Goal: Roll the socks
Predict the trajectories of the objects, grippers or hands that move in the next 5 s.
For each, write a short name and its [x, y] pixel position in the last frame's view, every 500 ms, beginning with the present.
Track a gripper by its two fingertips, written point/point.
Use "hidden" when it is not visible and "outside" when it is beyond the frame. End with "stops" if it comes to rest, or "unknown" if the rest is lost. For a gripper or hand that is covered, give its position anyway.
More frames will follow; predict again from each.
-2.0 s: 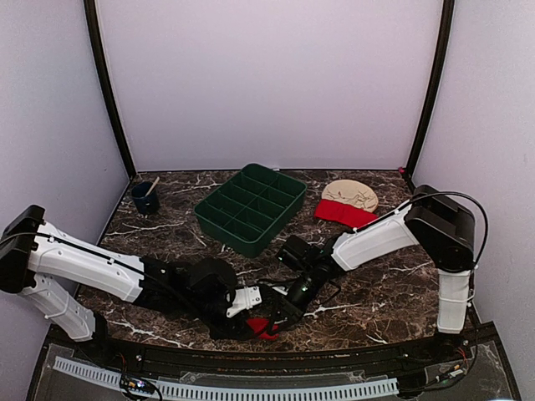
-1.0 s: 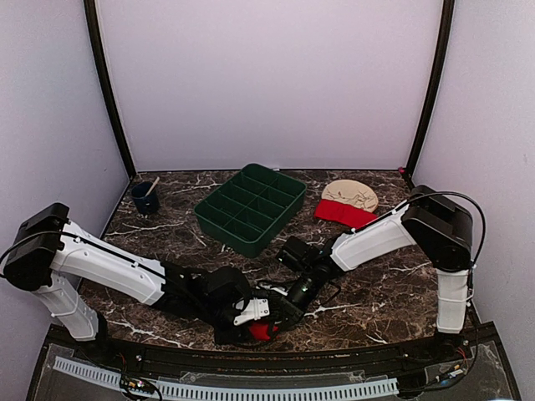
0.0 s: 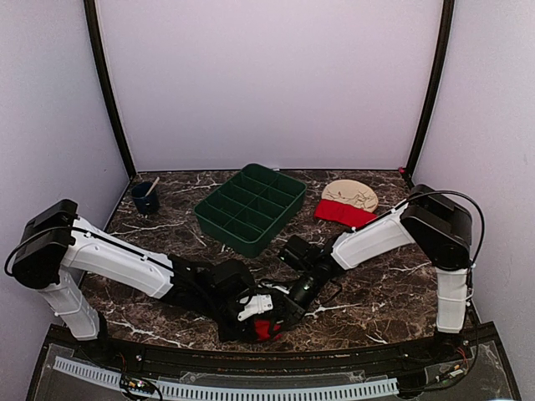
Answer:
rolled red sock: [265, 330] [265, 330] [264, 333] [255, 324] [247, 299] [241, 285] [236, 275] [234, 264] [230, 245] stops
green divided tray: [250, 208] [250, 208] [250, 208] [250, 208] [250, 208] [250, 208] [250, 208] [247, 210] [238, 220] [240, 226] [243, 232]
robot's left gripper: [254, 334]/[255, 339] [257, 335]/[258, 339] [257, 336]/[258, 340] [247, 331]/[248, 334] [240, 300]/[241, 303] [230, 284]/[231, 287] [227, 275]/[229, 279] [224, 267]/[226, 271] [220, 243]/[222, 247] [221, 229]/[223, 233] [215, 242]/[218, 246]
robot's right gripper: [270, 334]/[272, 332] [274, 325]/[278, 322] [279, 314]/[284, 310] [282, 307]/[288, 302] [263, 253]/[273, 252] [259, 212]/[270, 214] [269, 218]/[279, 220] [269, 224]/[278, 225] [273, 228]/[275, 228] [277, 235]/[279, 235] [280, 240]/[282, 240]

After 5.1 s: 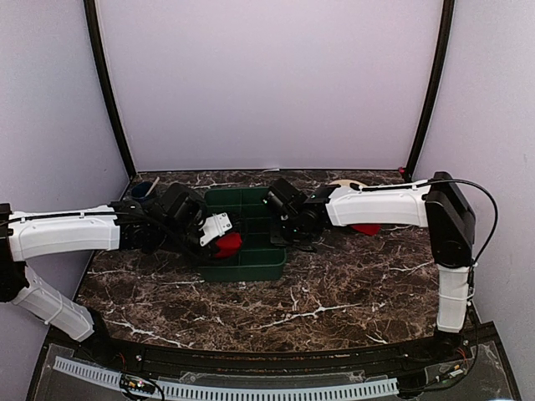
rolled red sock: [227, 245] [229, 255] [228, 262] [229, 271] [230, 274] [230, 276] [222, 272] [213, 248] [209, 213] hidden hidden
green divided tray: [243, 234] [244, 235] [244, 239] [245, 242] [245, 243] [244, 243] [241, 239] [237, 223] [240, 198] [238, 189] [234, 192]
robot's left gripper: [215, 246]/[217, 250] [218, 259]/[219, 263] [216, 262]/[218, 266] [220, 274]/[221, 278] [221, 277]/[224, 283] [218, 271]/[224, 282] [212, 230]/[221, 241] [188, 213]/[201, 221] [175, 213]/[190, 220] [178, 214]/[193, 220] [181, 216]/[196, 223]
robot's right gripper: [280, 240]/[282, 240] [280, 240]/[281, 240] [282, 243]/[284, 243] [283, 244]/[285, 244] [283, 244]/[284, 244] [283, 244]/[284, 244] [284, 243]/[285, 243] [273, 231]/[274, 232] [264, 213]/[265, 213] [254, 203]/[257, 206] [249, 198]/[258, 205]

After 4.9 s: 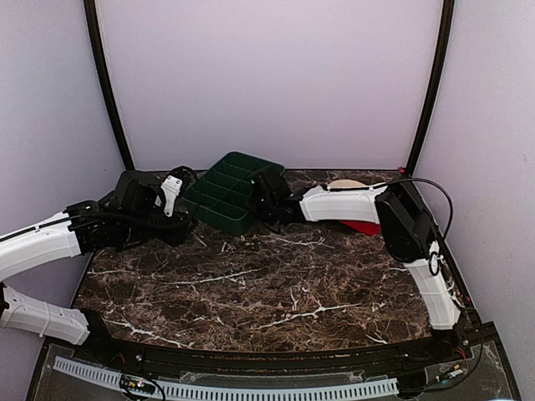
red sock with white pattern: [347, 216] [347, 216] [347, 216] [347, 216] [347, 216] [349, 218] [349, 219] [349, 219] [344, 226] [306, 258] [267, 290]
robot's left gripper: [181, 216]/[196, 223] [184, 208]/[201, 217] [196, 191]/[223, 206] [206, 194]/[232, 209] [204, 202]/[231, 214] [204, 201]/[230, 212] [203, 202]/[230, 212] [203, 202]/[230, 212] [200, 200]/[227, 209] [179, 203]/[206, 207] [152, 212]/[176, 210]
robot's right gripper: [250, 201]/[258, 207] [247, 181]/[262, 187] [303, 186]/[333, 191] [317, 204]/[346, 198] [322, 230]/[344, 215] [337, 227]/[355, 213] [344, 223]/[354, 214] [349, 219]/[351, 217] [346, 220]/[346, 220] [309, 222]/[310, 222] [260, 279]/[260, 279]

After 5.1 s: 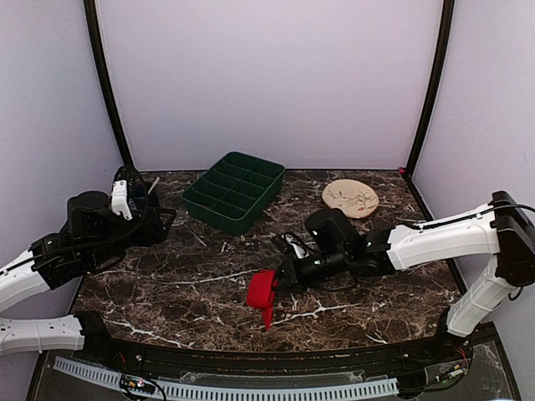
red sock with white pattern: [262, 295] [268, 303] [271, 306] [271, 306] [271, 306] [271, 306] [265, 306] [259, 306] [253, 308] [253, 310] [274, 312]
robot's left gripper: [152, 214]/[176, 212] [180, 238]/[206, 243] [212, 259]/[236, 274] [238, 275]/[258, 294] [244, 283]/[263, 300] [245, 289]/[259, 302] [245, 294]/[254, 302] [245, 303]/[248, 305] [239, 311]/[242, 313] [241, 317]/[242, 318] [260, 329]/[260, 330]
robot's right gripper: [265, 288]/[266, 288] [294, 296]/[300, 297] [287, 305]/[298, 301] [288, 326]/[301, 315] [287, 324]/[298, 313] [286, 327]/[298, 315] [282, 327]/[294, 315] [285, 327]/[293, 318] [288, 311]/[288, 311] [290, 292]/[290, 292] [298, 274]/[298, 274]

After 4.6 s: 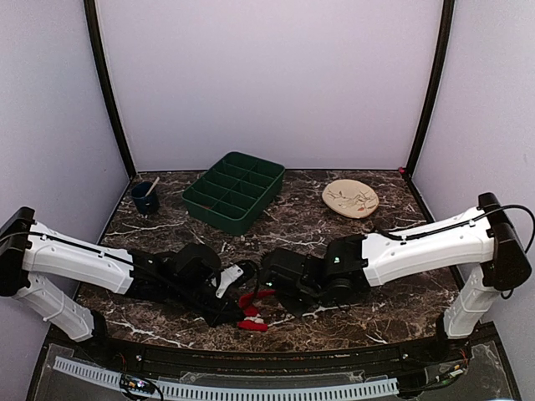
red sock with white pattern: [253, 310] [278, 313] [290, 313] [289, 313] [289, 315] [286, 315] [282, 315] [279, 311] [278, 303] [278, 297] [277, 297]
robot's left gripper: [243, 317]/[244, 318] [263, 331]/[263, 331] [278, 324]/[278, 325] [266, 315]/[267, 316] [267, 316]/[268, 316] [266, 317]/[267, 317] [267, 318]/[267, 318] [267, 318]/[267, 319] [266, 318]/[267, 319] [265, 315]/[268, 317] [257, 307]/[263, 311]
robot's right gripper: [290, 289]/[290, 289] [301, 271]/[301, 271] [314, 251]/[320, 246] [315, 266]/[322, 262] [301, 329]/[314, 320] [301, 343]/[316, 332] [309, 333]/[311, 331] [306, 296]/[306, 296] [286, 271]/[297, 263] [288, 256]/[302, 249] [275, 265]/[282, 263]

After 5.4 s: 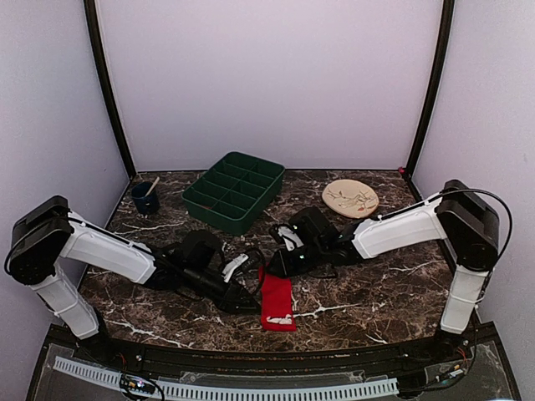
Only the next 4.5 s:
red sock with white pattern: [277, 298] [277, 299] [274, 298] [271, 294] [270, 291] stops
robot's left gripper: [255, 305]/[260, 310] [270, 303]/[276, 310] [269, 299]/[275, 306] [266, 296]/[273, 302] [266, 275]/[274, 283] [248, 259]/[256, 267] [241, 290]/[248, 301] [246, 319]/[250, 331] [236, 316]/[241, 327] [231, 311]/[236, 322]
robot's right gripper: [267, 270]/[273, 269] [264, 271]/[269, 271] [264, 267]/[269, 267] [264, 263]/[269, 263] [259, 257]/[268, 257] [265, 245]/[276, 242] [285, 275]/[298, 265] [290, 318]/[300, 302] [287, 336]/[294, 318] [286, 334]/[290, 313]

